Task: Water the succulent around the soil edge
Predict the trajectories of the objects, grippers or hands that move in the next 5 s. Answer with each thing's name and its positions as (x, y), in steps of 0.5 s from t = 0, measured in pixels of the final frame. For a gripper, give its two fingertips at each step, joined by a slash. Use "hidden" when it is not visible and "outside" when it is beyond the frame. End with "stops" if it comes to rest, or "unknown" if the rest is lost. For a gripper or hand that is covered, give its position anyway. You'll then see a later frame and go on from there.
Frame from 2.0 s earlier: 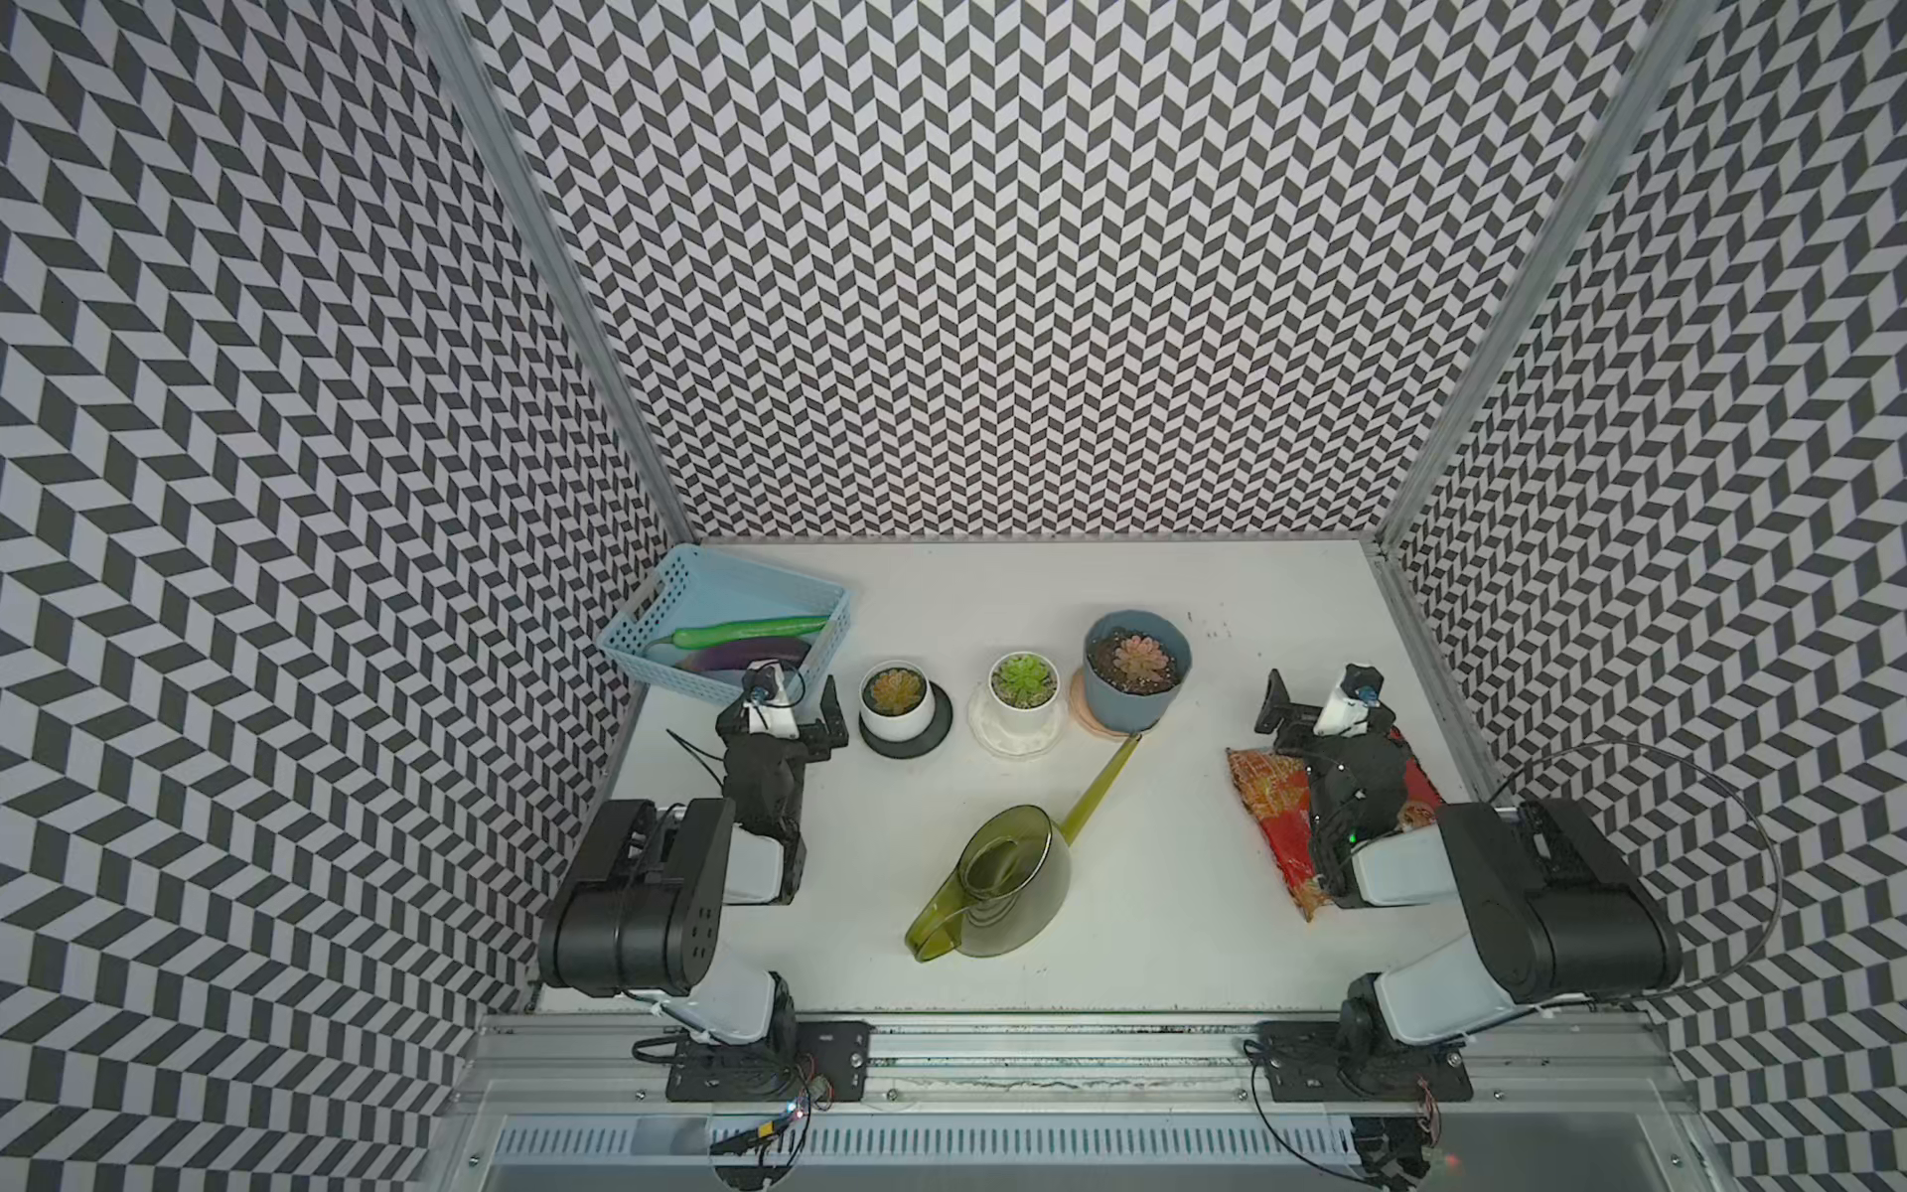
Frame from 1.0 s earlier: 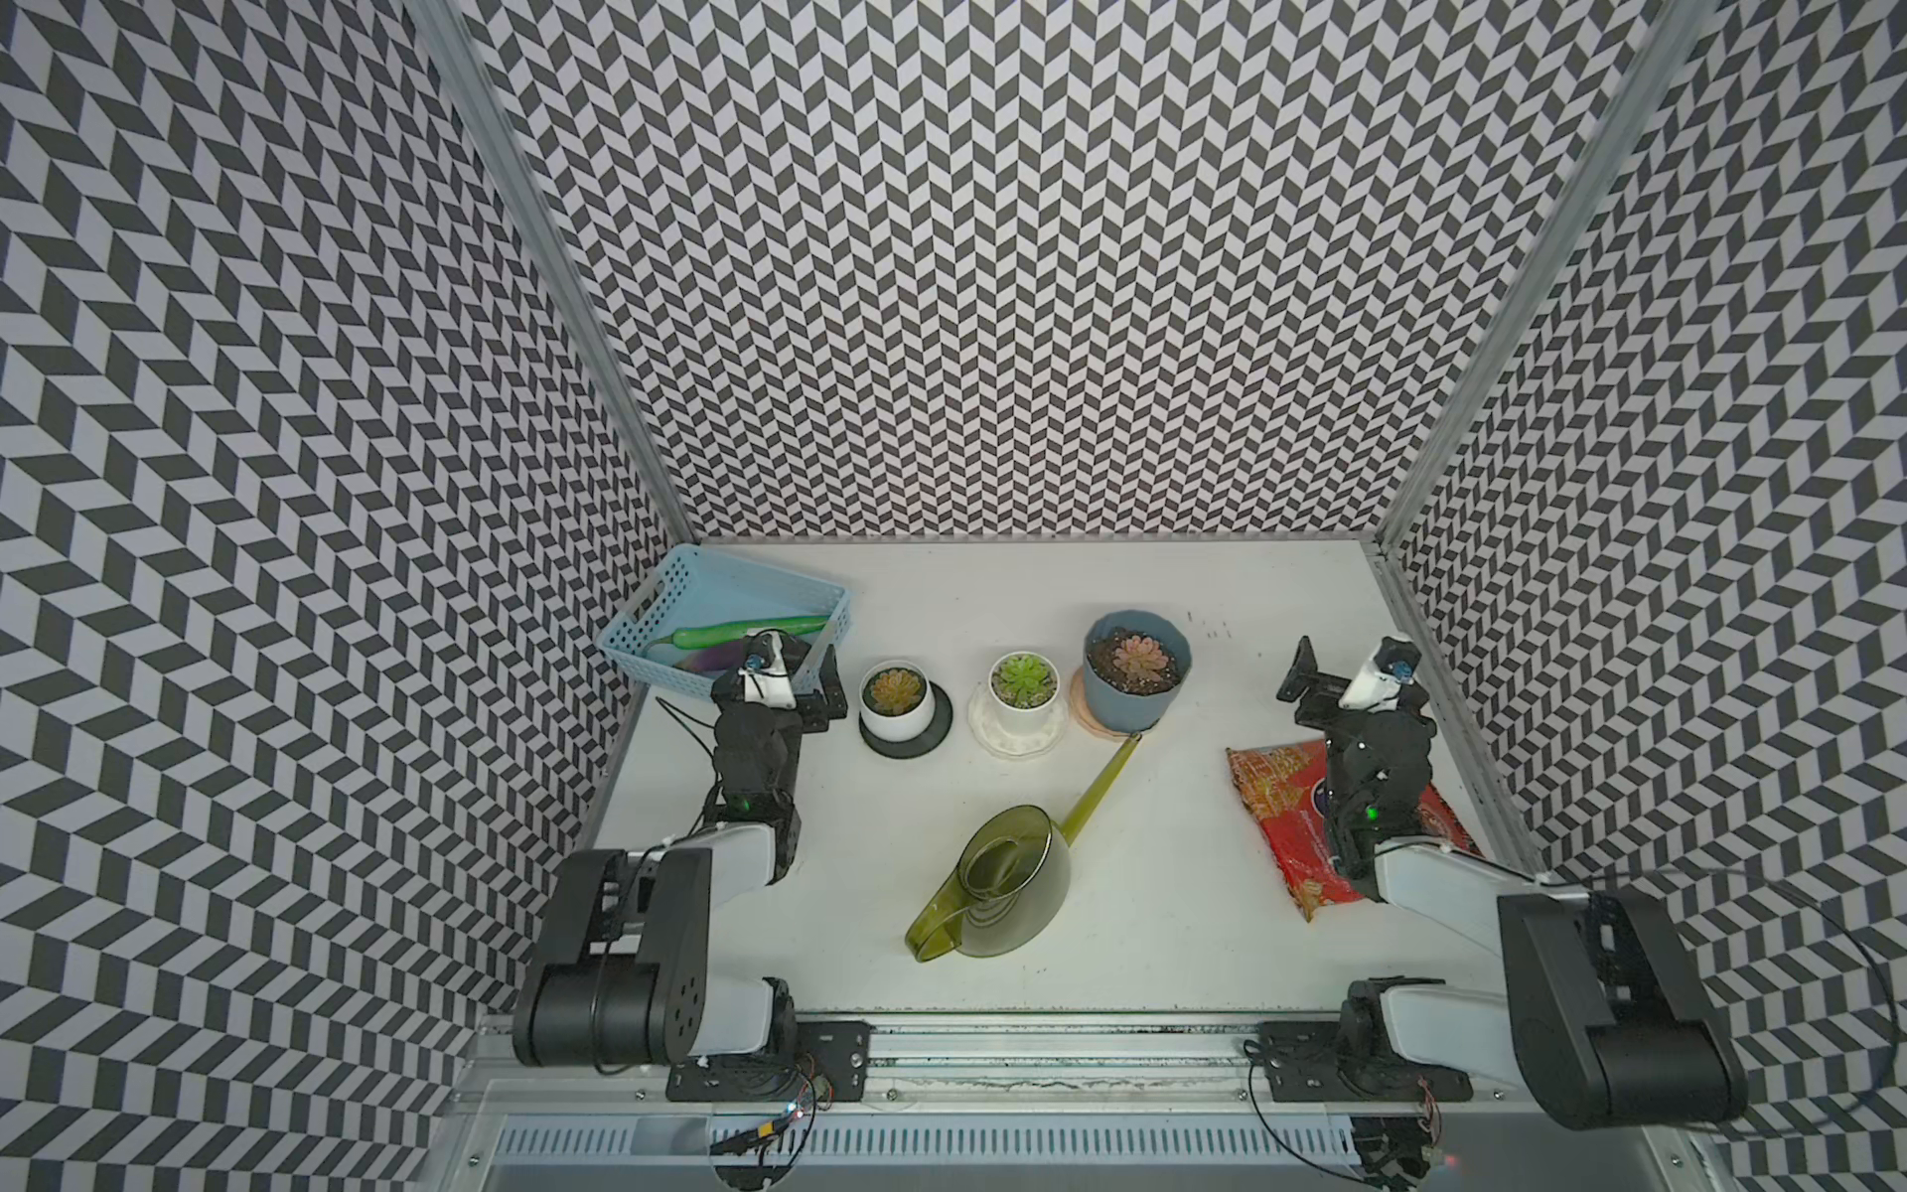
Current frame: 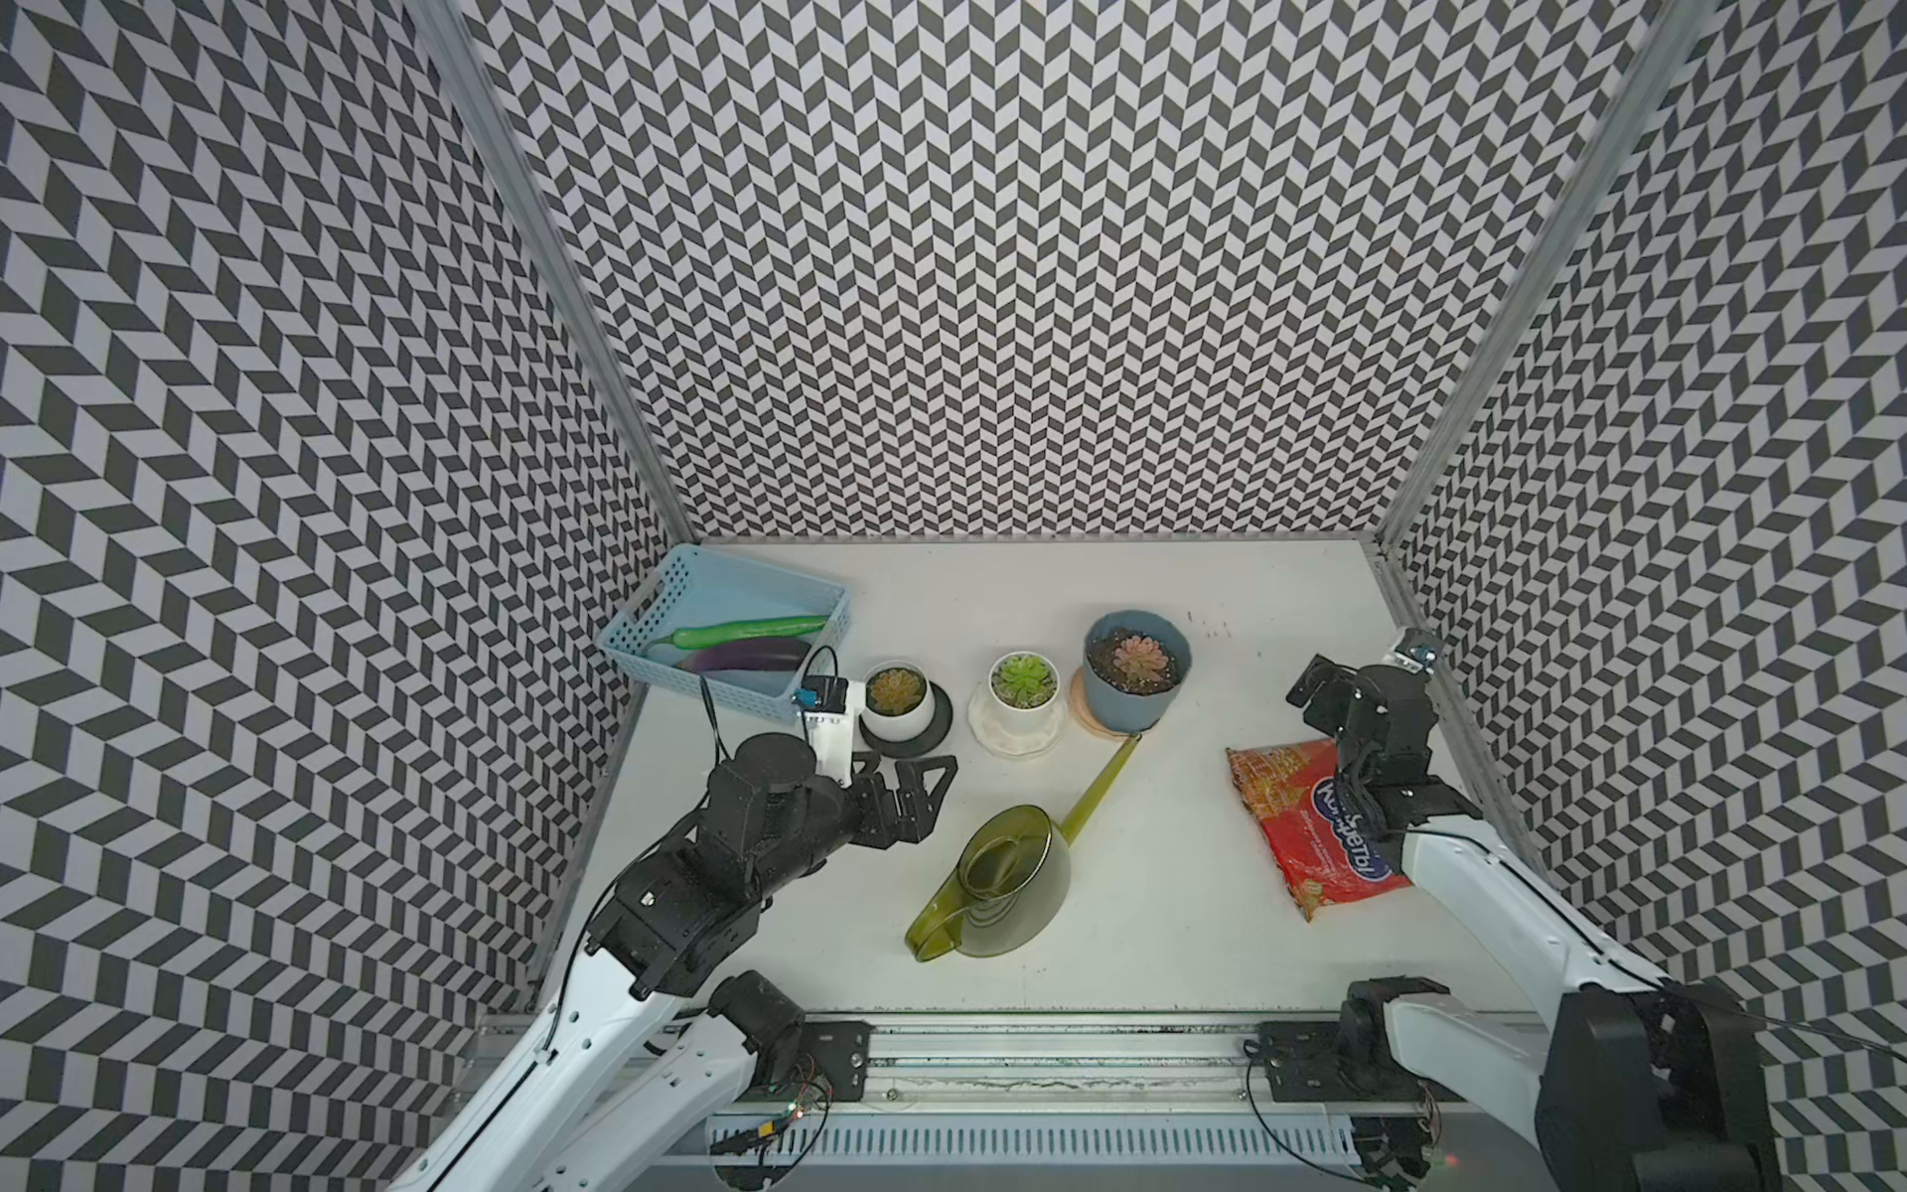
green watering can: (1010, 870) (1010, 870) (1010, 870) (1011, 870) (1014, 868) (1016, 867) (1012, 863) (999, 843) (1000, 824) (995, 799) (939, 775)
robot's left gripper: (881, 758)/(954, 765) (920, 812)/(995, 839) (924, 893)/(994, 936) (909, 908)/(973, 939) (947, 896)/(993, 918) (943, 917)/(992, 940) (944, 913)/(978, 928) (963, 900)/(985, 911) (954, 869)/(977, 880) (937, 830)/(962, 841) (902, 791)/(926, 795)
robot's right gripper: (1314, 658)/(1389, 694) (1230, 673)/(1307, 692) (1225, 697)/(1304, 713) (1230, 698)/(1310, 713) (1238, 691)/(1318, 707) (1239, 692)/(1320, 708) (1240, 691)/(1321, 707) (1243, 689)/(1324, 706) (1239, 681)/(1319, 698) (1241, 671)/(1322, 688) (1262, 654)/(1348, 672)

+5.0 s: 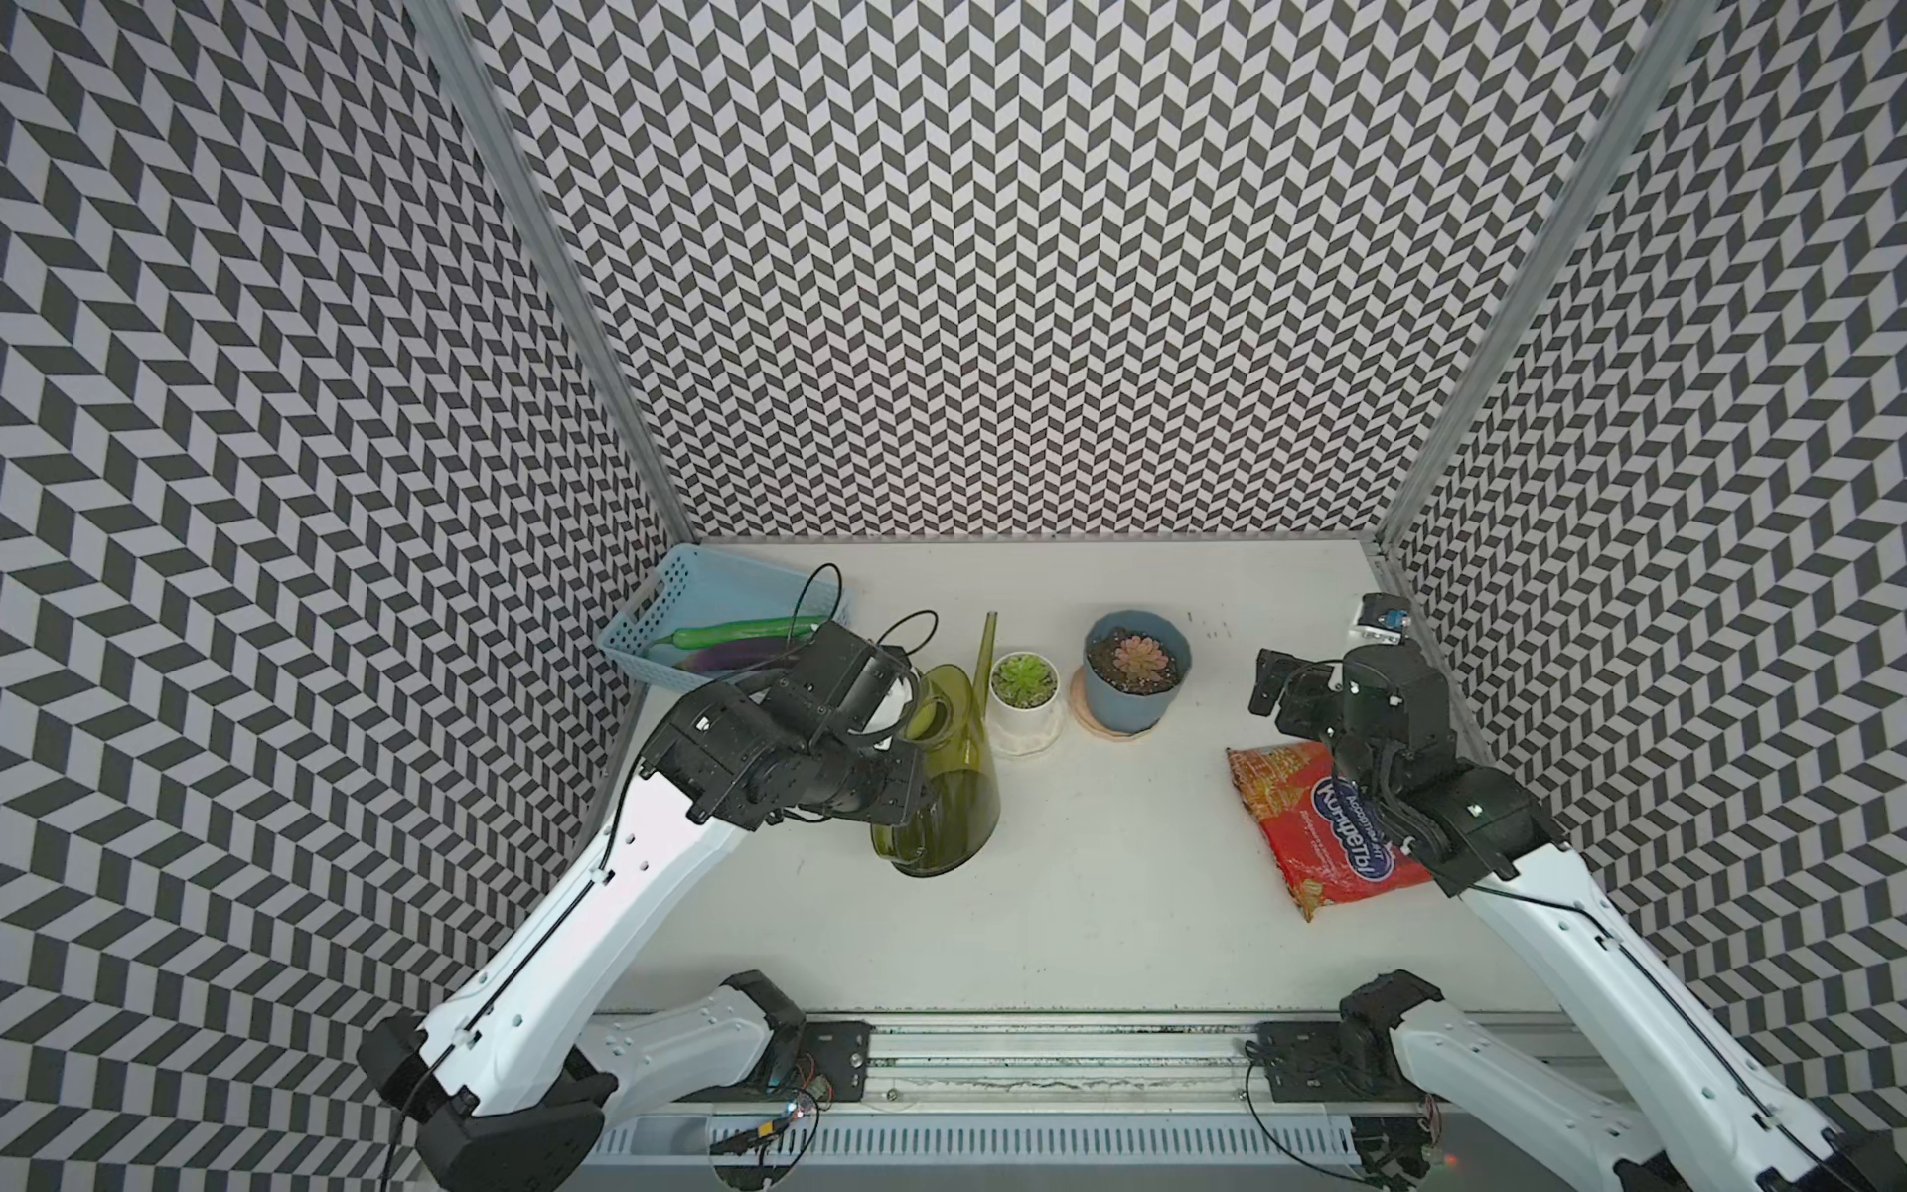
green watering can: (939, 775) (933, 757) (992, 752) (1032, 750) (1033, 749) (1031, 761) (1037, 780) (1043, 799) (1058, 805) (1076, 799) (1093, 786)
robot's left gripper: (902, 791)/(926, 795) (891, 775)/(915, 772) (968, 768)/(992, 771) (1001, 756)/(1024, 758) (997, 751)/(1020, 753) (994, 766)/(1017, 768) (986, 785)/(1009, 786) (1003, 804)/(1025, 807) (1018, 810)/(1041, 814) (1036, 800)/(1059, 805) (1054, 788)/(1076, 792)
robot's right gripper: (1262, 654)/(1348, 672) (1265, 653)/(1353, 670) (1270, 656)/(1359, 675) (1284, 652)/(1374, 673) (1290, 650)/(1381, 672) stops

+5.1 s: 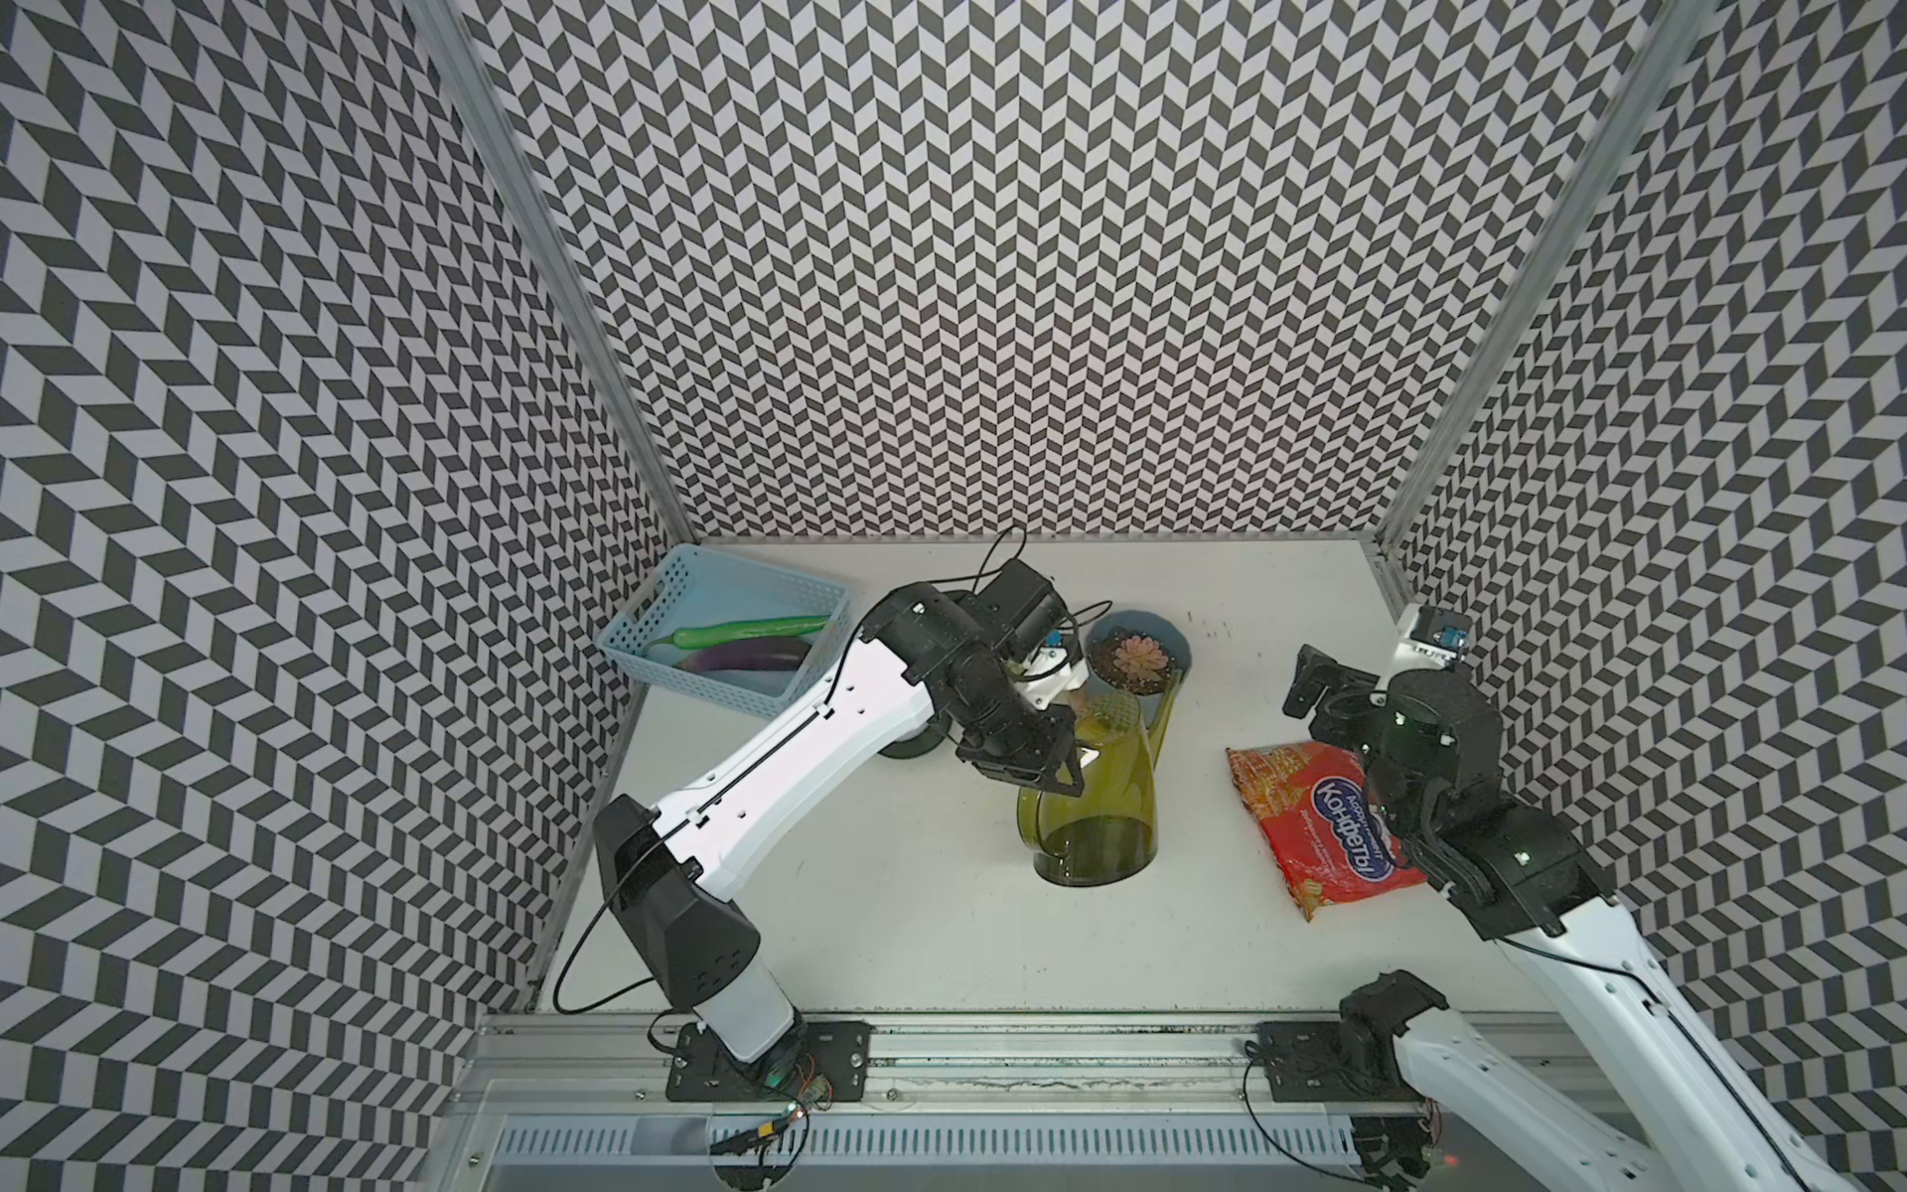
green watering can: (1097, 784) (1102, 772) (1109, 760) (1100, 742) (1082, 727) (1055, 719) (1030, 730) (1023, 743) (1041, 771) (1034, 792) (1048, 831)
robot's left gripper: (1055, 787)/(1078, 792) (1063, 772)/(1086, 776) (1068, 756)/(1089, 758) (1055, 737)/(1076, 739) (1037, 721)/(1058, 721) (1010, 723)/(1030, 722) (990, 738)/(1011, 737) (987, 753)/(1009, 752) (1005, 776)/(1027, 779) (991, 808)/(1013, 813) (994, 877)/(1016, 885)

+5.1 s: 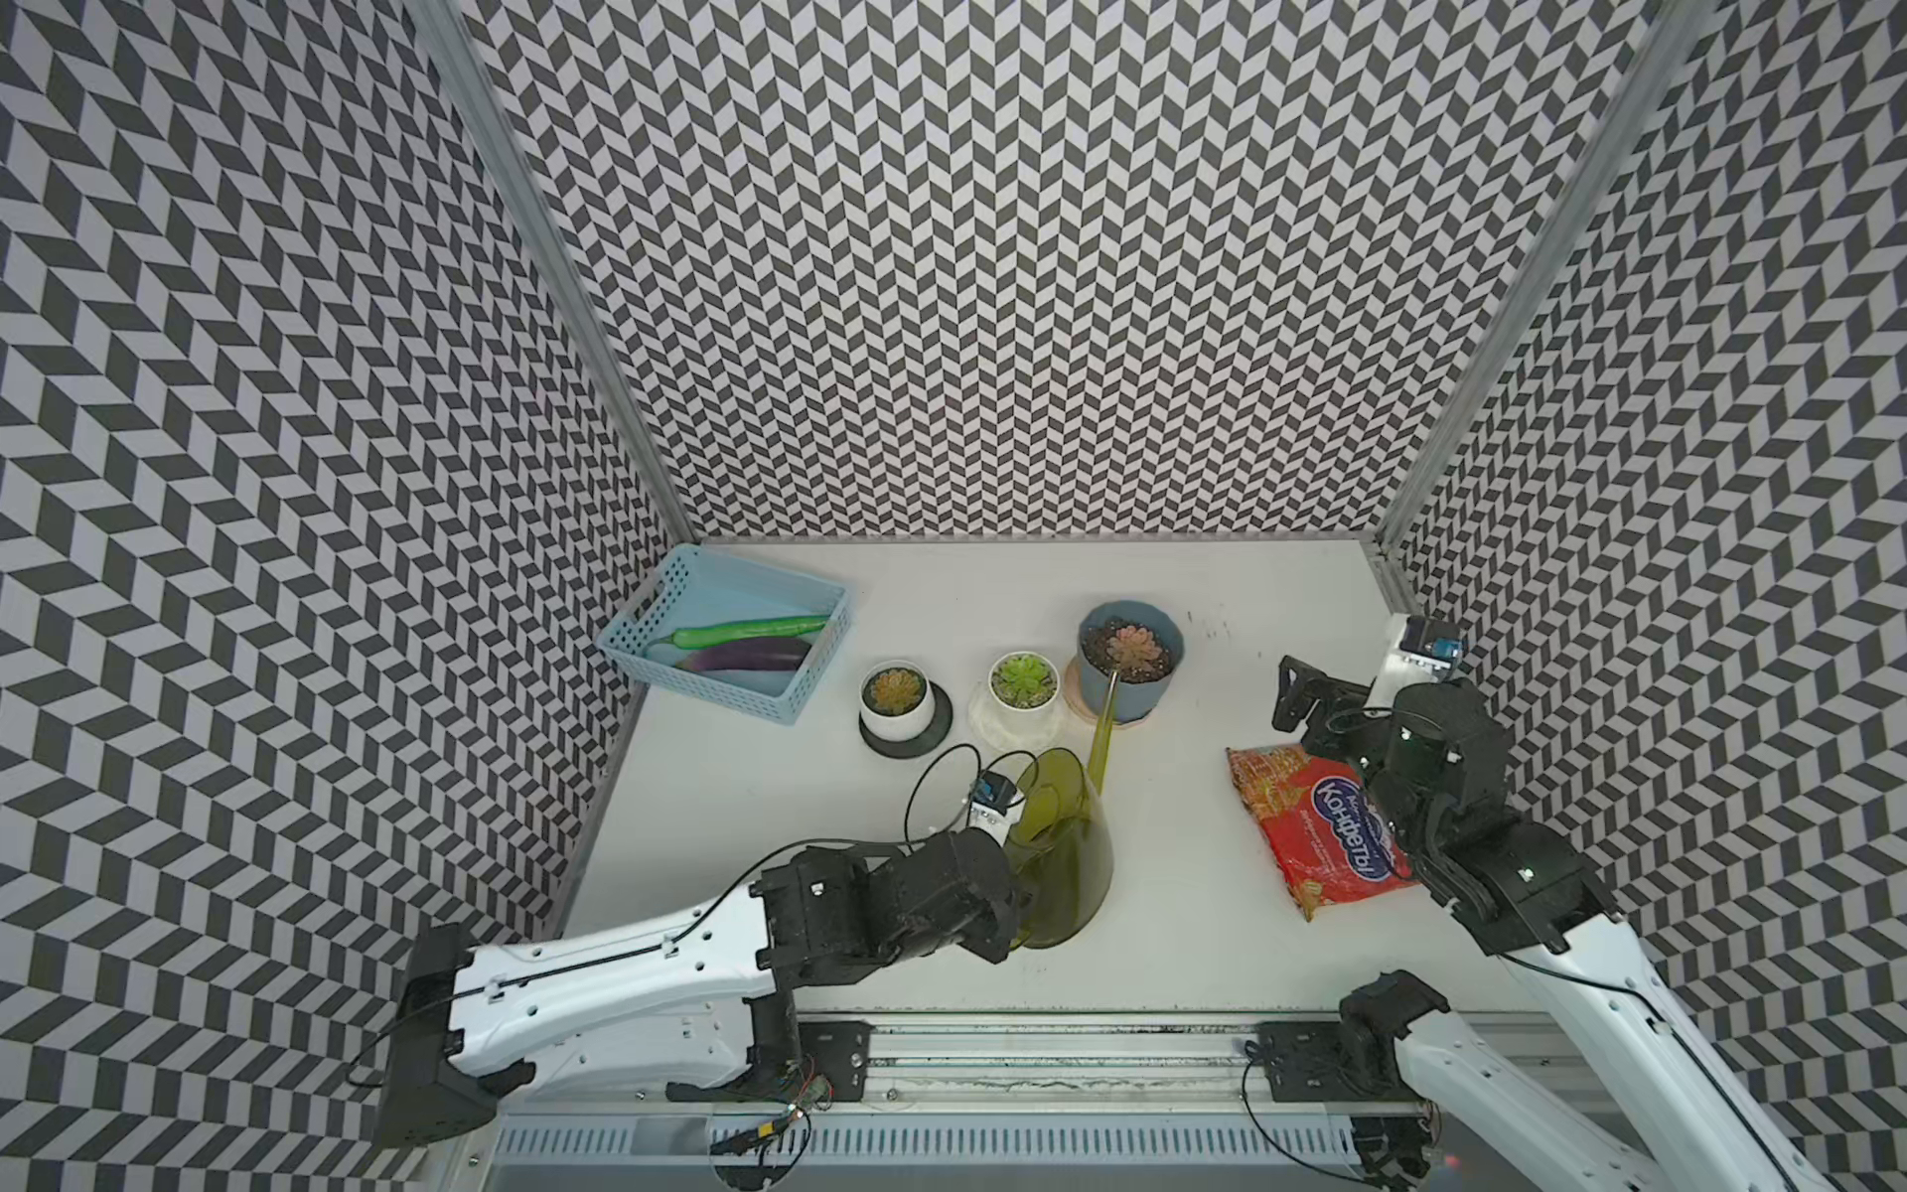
green watering can: (1052, 840) (1064, 849) (1071, 843) (1078, 837) (1085, 831) (1091, 831) (1098, 831) (1107, 829) (1118, 824) (1136, 808) (1150, 810)
robot's left gripper: (1010, 881)/(1032, 891) (1033, 897)/(1057, 907) (1040, 887)/(1083, 903) (1065, 876)/(1140, 912) (956, 847)/(1031, 849) (927, 862)/(1000, 855) (920, 864)/(992, 856) (920, 863)/(992, 855) (919, 865)/(991, 856) (899, 855)/(971, 843) (876, 835)/(944, 819)
robot's right gripper: (1284, 661)/(1370, 681) (1271, 672)/(1355, 687) (1256, 701)/(1336, 712) (1223, 754)/(1292, 755) (1144, 870)/(1206, 850) (1062, 958)/(1136, 917) (1082, 919)/(1147, 896) (1115, 888)/(1152, 877) (1130, 879)/(1155, 872) (1159, 839)/(1185, 828) (1183, 831)/(1206, 815)

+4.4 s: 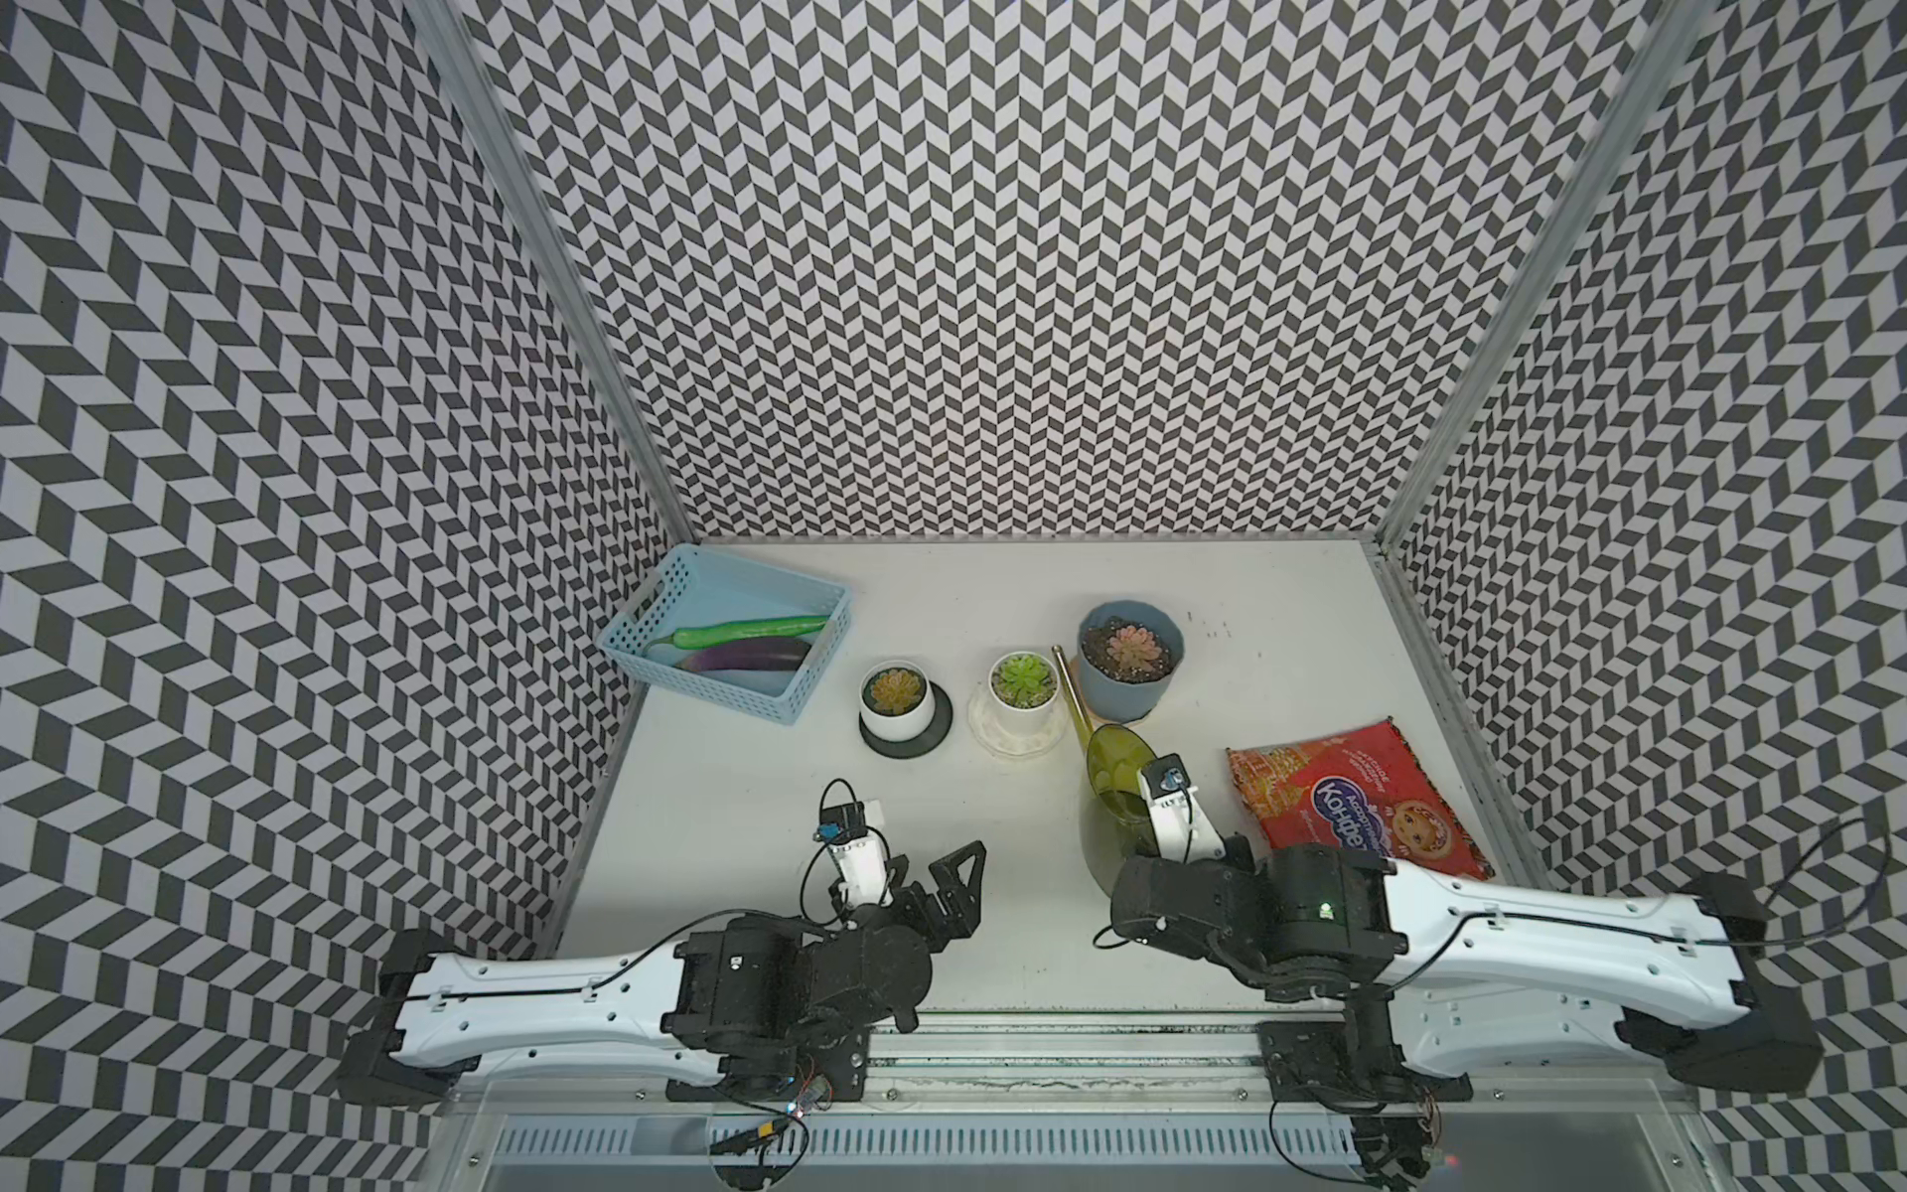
green watering can: (1132, 808) (1147, 809) (1158, 810) (1146, 804) (1135, 798) (1127, 800) (1137, 811) (1153, 814) (1170, 811) (1164, 790) (1157, 770)
robot's left gripper: (906, 861)/(979, 850) (880, 840)/(947, 823) (878, 829)/(952, 819) (863, 822)/(930, 807) (857, 822)/(923, 807) (859, 823)/(925, 809) stops
robot's right gripper: (1146, 853)/(1171, 844) (1184, 833)/(1208, 817) (1184, 825)/(1205, 810) (1152, 817)/(1172, 801) (1145, 800)/(1165, 785) (1142, 802)/(1162, 787) (1154, 812)/(1173, 797) (1171, 822)/(1191, 807) (1188, 816)/(1209, 804) (1188, 797)/(1210, 785) (1173, 776)/(1195, 765)

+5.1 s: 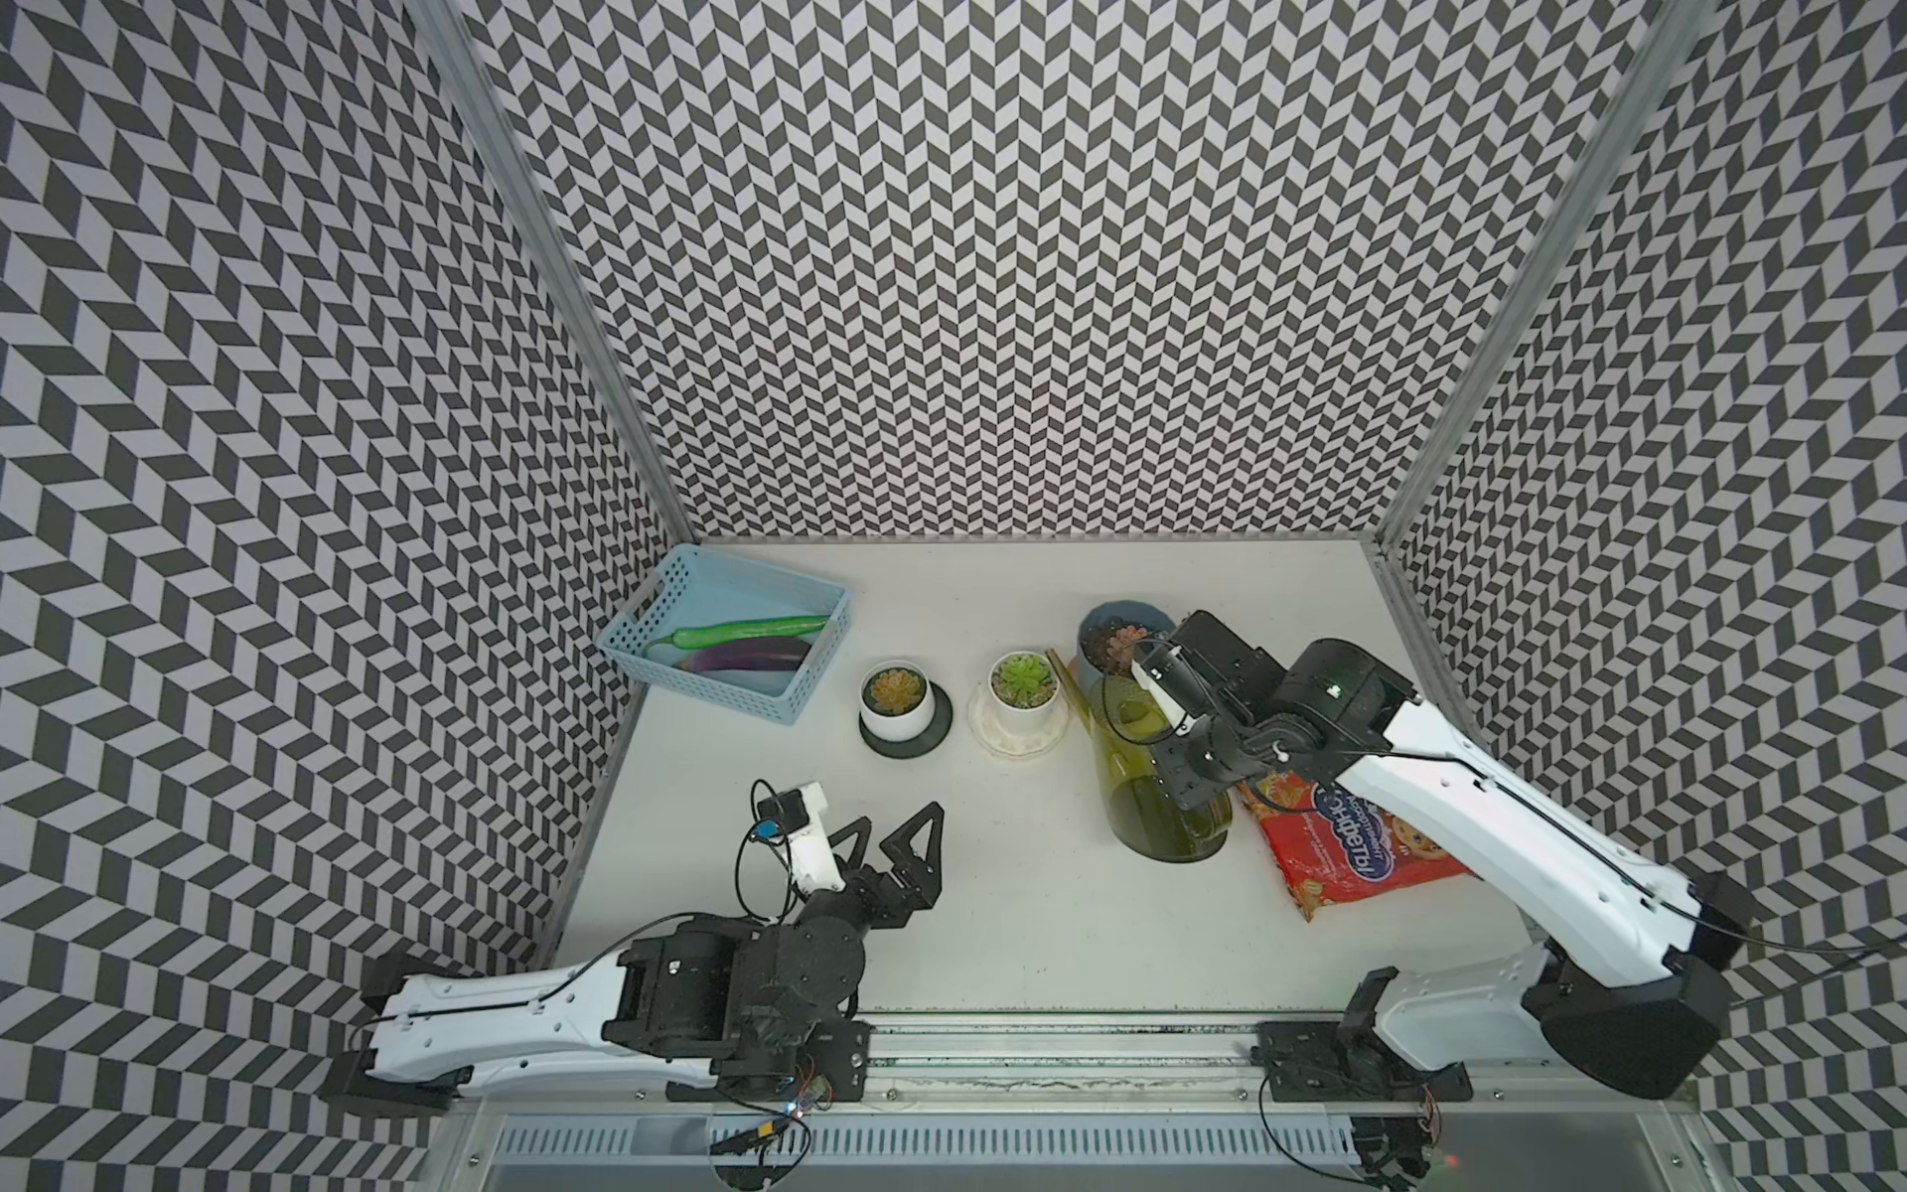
green watering can: (1156, 763) (1150, 754) (1145, 746) (1130, 752) (1126, 769) (1129, 787) (1139, 806) (1121, 819) (1066, 801) (1010, 784) (999, 784)
robot's left gripper: (867, 822)/(936, 810) (866, 821)/(934, 809) (865, 821)/(933, 809) (865, 821)/(933, 809) (866, 821)/(935, 810) (869, 822)/(940, 812) (869, 822)/(939, 810) (833, 792)/(901, 766) (780, 691)/(847, 653) (760, 670)/(820, 631) (770, 677)/(833, 641)
robot's right gripper: (1166, 768)/(1188, 757) (1152, 758)/(1174, 745) (1153, 749)/(1175, 737) (1143, 756)/(1163, 743) (1142, 776)/(1162, 762) (1144, 789)/(1164, 775) (1161, 804)/(1180, 790) (1140, 829)/(1157, 812) (1072, 801)/(1089, 784) (1025, 776)/(1044, 763) (1002, 785)/(1021, 773)

